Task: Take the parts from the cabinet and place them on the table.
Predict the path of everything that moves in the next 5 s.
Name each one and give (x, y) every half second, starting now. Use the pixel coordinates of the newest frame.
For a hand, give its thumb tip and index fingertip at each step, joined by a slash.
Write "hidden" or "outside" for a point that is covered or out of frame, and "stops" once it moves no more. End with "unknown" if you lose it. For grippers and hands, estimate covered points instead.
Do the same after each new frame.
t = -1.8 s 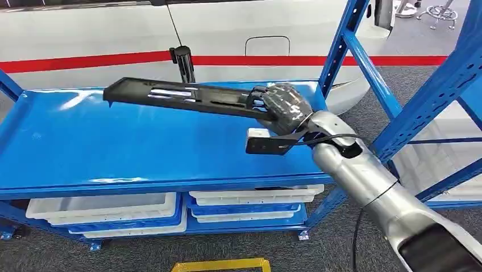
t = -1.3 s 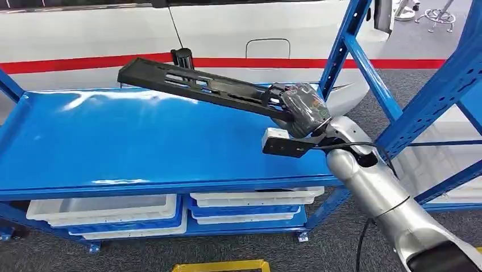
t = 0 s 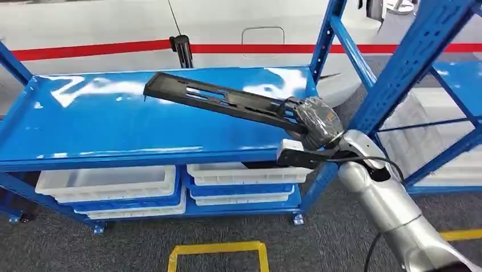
black plastic panel with cutouts: (230, 104) (230, 104) (235, 106) (236, 106) (237, 103) (239, 107) (238, 109) (238, 110) (240, 115) (239, 117) (242, 111)
right robot hand: (286, 131)/(280, 113) (286, 131)/(280, 113) (291, 134)/(284, 115) (291, 134)/(285, 115) (294, 132)/(288, 112) (295, 134)/(288, 115) (293, 135)/(287, 116) (292, 136)/(286, 117) (293, 140)/(286, 122) (292, 142)/(286, 123) (296, 139)/(290, 120)

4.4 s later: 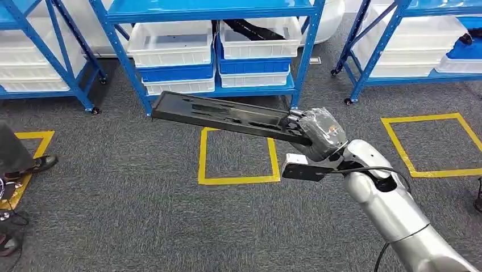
black plastic panel with cutouts: (238, 119) (241, 112) (244, 107) (248, 106) (248, 106) (245, 106) (249, 106) (258, 111) (274, 111) (277, 114) (282, 115)
right robot hand: (291, 142)/(285, 124) (295, 140)/(289, 121) (298, 136)/(292, 117) (302, 137)/(296, 118) (301, 138)/(295, 118) (300, 137)/(294, 118) (303, 139)/(298, 119) (310, 147)/(306, 127) (322, 150)/(319, 129) (324, 153)/(321, 132) (329, 154)/(325, 132)

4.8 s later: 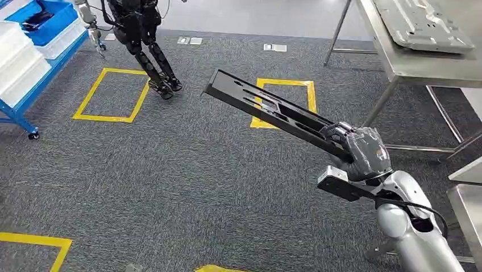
black plastic panel with cutouts: (284, 115) (279, 114) (279, 114) (281, 112) (283, 109) (288, 106) (293, 103) (294, 100) (293, 97) (296, 92) (302, 89)
right robot hand: (330, 155)/(327, 133) (327, 153)/(323, 131) (327, 153)/(324, 131) (329, 150)/(326, 129) (331, 147)/(328, 126) (335, 144)/(332, 123) (339, 140)/(337, 119) (337, 137)/(335, 117) (335, 133)/(332, 114) (337, 128)/(335, 109) (340, 124)/(340, 105)

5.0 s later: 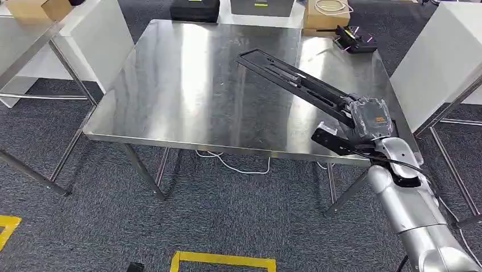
black plastic panel with cutouts: (302, 89) (276, 90) (255, 95) (250, 117) (246, 138) (243, 140) (242, 128) (256, 112) (257, 94) (262, 82) (268, 68)
right robot hand: (340, 124)/(340, 105) (317, 121)/(315, 103) (298, 120)/(292, 101) (291, 128)/(281, 99) (283, 135)/(270, 98) (280, 137)/(266, 97) (281, 137)/(266, 98) (283, 139)/(268, 102) (283, 138)/(268, 101) (286, 135)/(273, 98) (291, 134)/(279, 98)

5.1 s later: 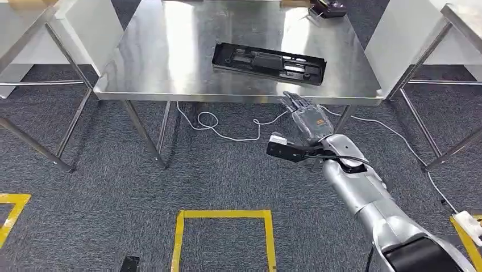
black plastic panel with cutouts: (269, 64) (283, 54) (281, 46) (288, 32) (282, 25) (267, 13) (155, 16) (30, 51) hidden hidden hidden
right robot hand: (292, 135)/(280, 99) (304, 135)/(301, 95) (357, 189)/(361, 158) (357, 271)/(360, 260) outside outside outside outside outside outside outside
left hand of person in white skirt: outside outside outside outside outside (112, 5)/(113, 9) (66, 48)/(74, 53) (25, 76)/(53, 77) outside outside outside
right hand of person in white skirt: outside outside outside outside outside (221, 5)/(227, 6) outside (32, 3)/(41, 4) outside outside outside

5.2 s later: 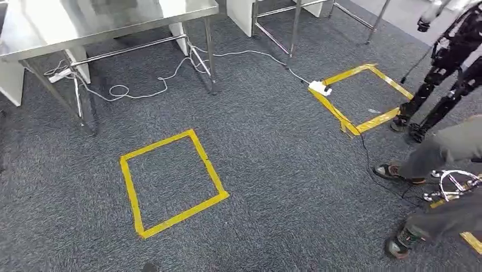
black plastic panel with cutouts: hidden hidden hidden hidden hidden hidden hidden (478, 208) (465, 190) (427, 168) (407, 150)
human hand with black wristwatch: outside outside (438, 132)/(439, 137) (379, 105)/(380, 110) (336, 86)/(337, 90) (292, 78)/(294, 82) (247, 74)/(249, 78) (203, 74)/(205, 77) (161, 80)/(163, 83) (114, 95)/(116, 97) (81, 105)/(84, 107)

